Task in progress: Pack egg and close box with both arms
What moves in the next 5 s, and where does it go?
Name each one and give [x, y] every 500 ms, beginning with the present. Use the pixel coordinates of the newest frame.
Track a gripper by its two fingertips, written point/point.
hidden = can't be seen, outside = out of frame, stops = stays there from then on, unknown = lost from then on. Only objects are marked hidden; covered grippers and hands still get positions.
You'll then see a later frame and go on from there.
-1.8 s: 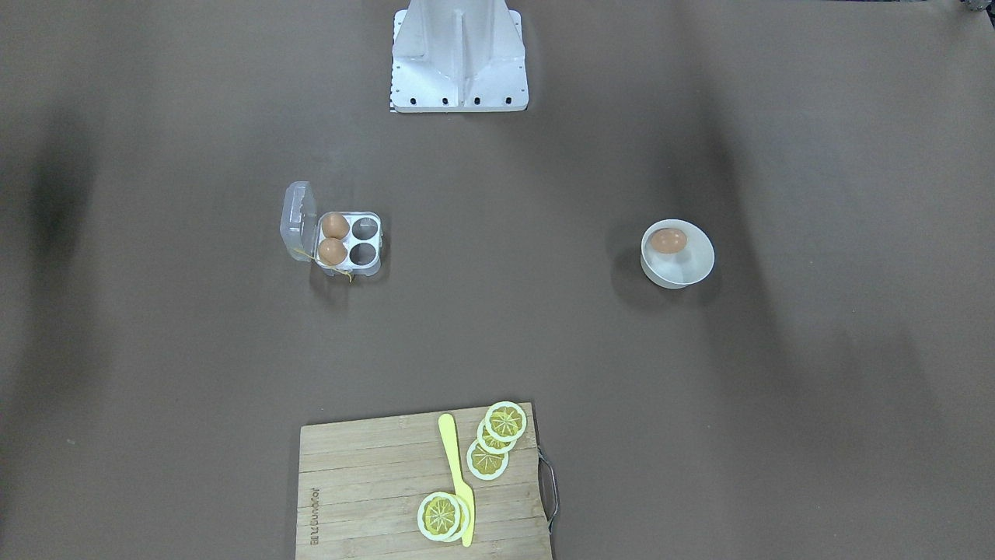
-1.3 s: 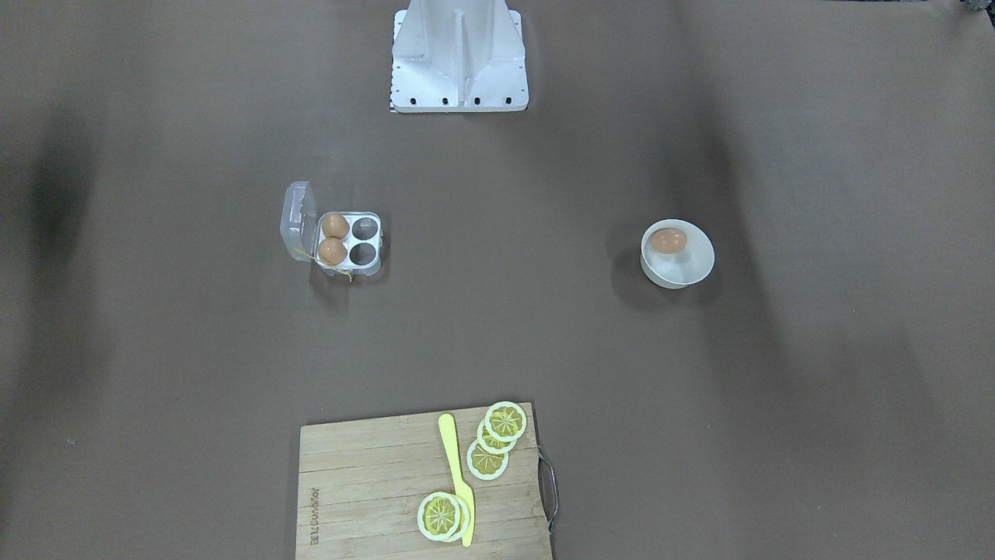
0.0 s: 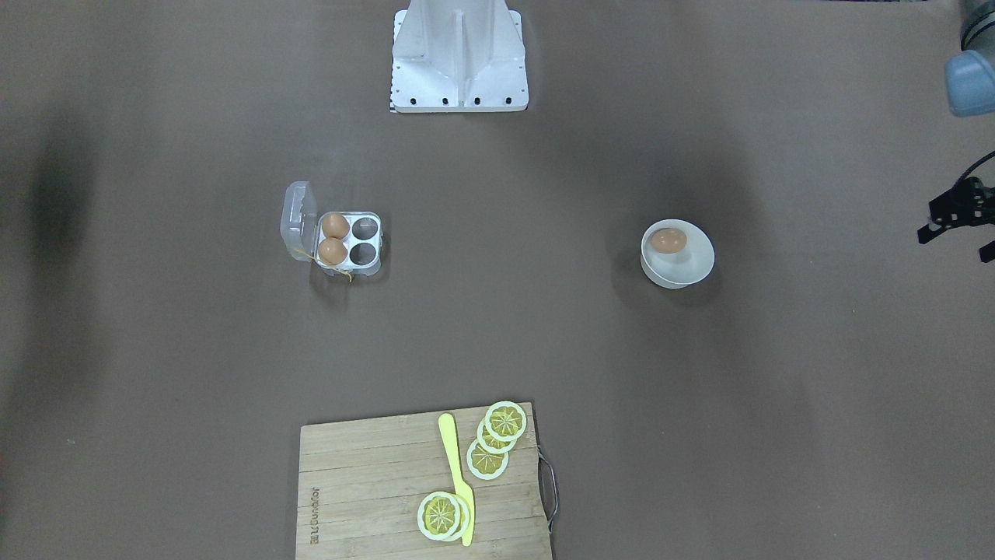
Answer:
robot's left gripper: [981, 256]/[925, 239] [832, 276]/[778, 250] [741, 255]/[696, 225] [710, 247]/[673, 220] [700, 245]/[665, 219] [691, 244]/[661, 219] [687, 244]/[659, 221] [683, 247]/[657, 224] [685, 250]/[661, 230] stops

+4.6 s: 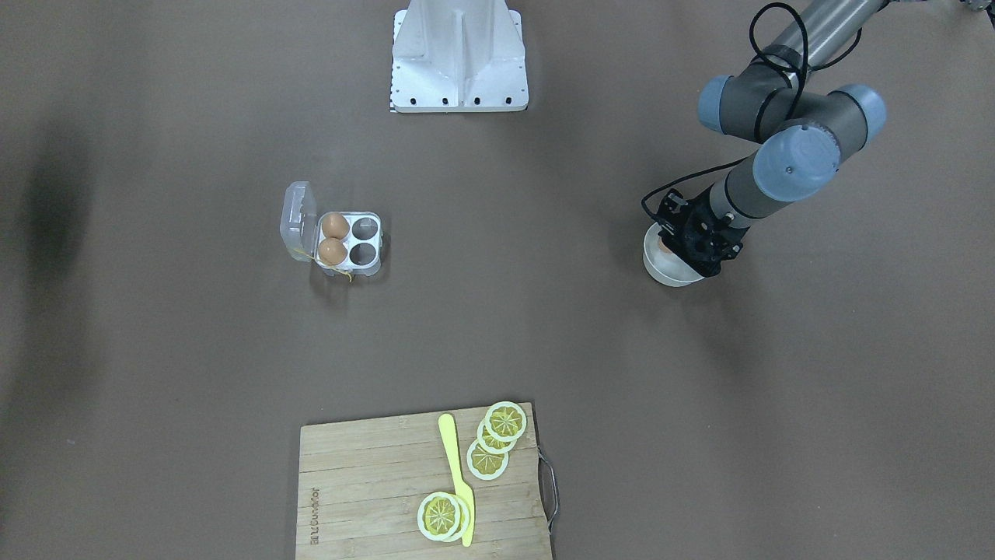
brown egg: [670, 243] [673, 244] [675, 246] [678, 247] [659, 253] [606, 261] [524, 270] [450, 250] [382, 208] [365, 201] [355, 197]
robot's left gripper: [685, 251]/[662, 232] [687, 253]/[663, 233] [687, 253]/[665, 235] [689, 253]/[669, 236] [687, 261]/[664, 243] [632, 268]/[606, 250] [545, 293]/[521, 274] [455, 263]/[431, 242] [389, 219]/[366, 197] [368, 204]/[345, 183] [361, 208]/[339, 188]

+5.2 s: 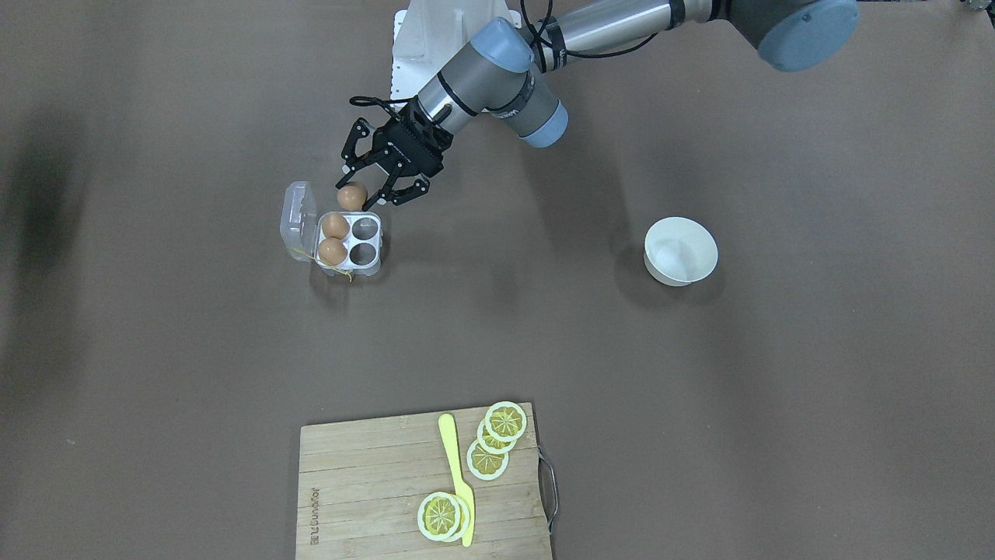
brown egg: [351, 196] [354, 204] [357, 213] [360, 221] [363, 228] [364, 236] [357, 244] [358, 250] stops
robot's left gripper: [362, 207]/[340, 187] [365, 209]/[343, 190] [365, 213]/[343, 194] [371, 233]/[347, 214] [376, 242]/[352, 224] [378, 244]/[354, 226] [376, 243]/[350, 224] [386, 243]/[341, 209] [409, 249]/[364, 214] [504, 284]/[458, 246] [683, 317]/[635, 279]
robot's right gripper: outside outside outside outside outside outside outside outside outside outside [92, 260]/[34, 296]

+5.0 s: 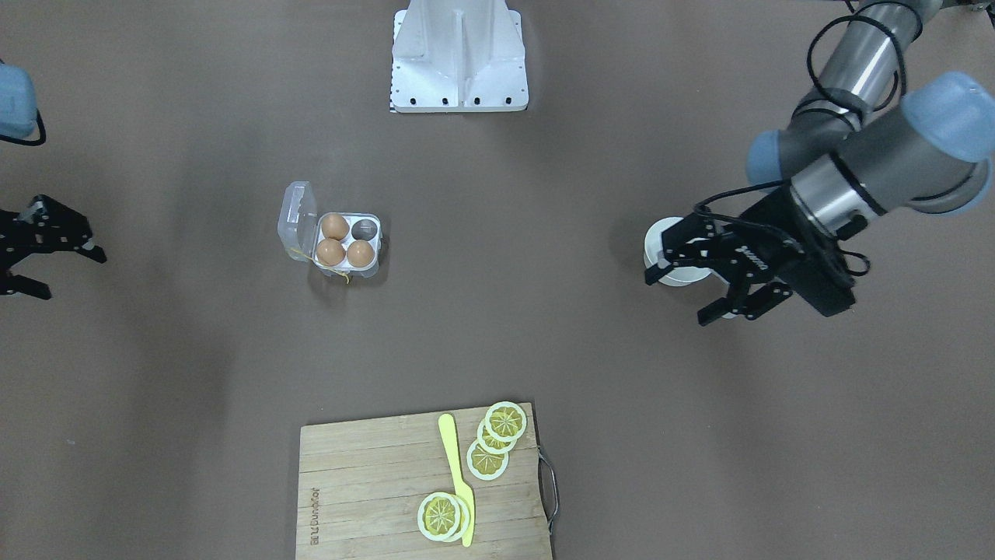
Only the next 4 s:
robot's left gripper: [697, 318]/[650, 281] [863, 334]/[810, 299] [940, 339]/[882, 305] [958, 335]/[899, 301] [960, 332]/[902, 298] [993, 328]/[933, 296] outside outside outside
robot's right gripper: [104, 258]/[49, 293] [233, 228]/[203, 255] [282, 214]/[262, 235] [312, 206]/[292, 229] [328, 205]/[305, 230] [263, 231]/[213, 272] [96, 271]/[24, 302] outside outside

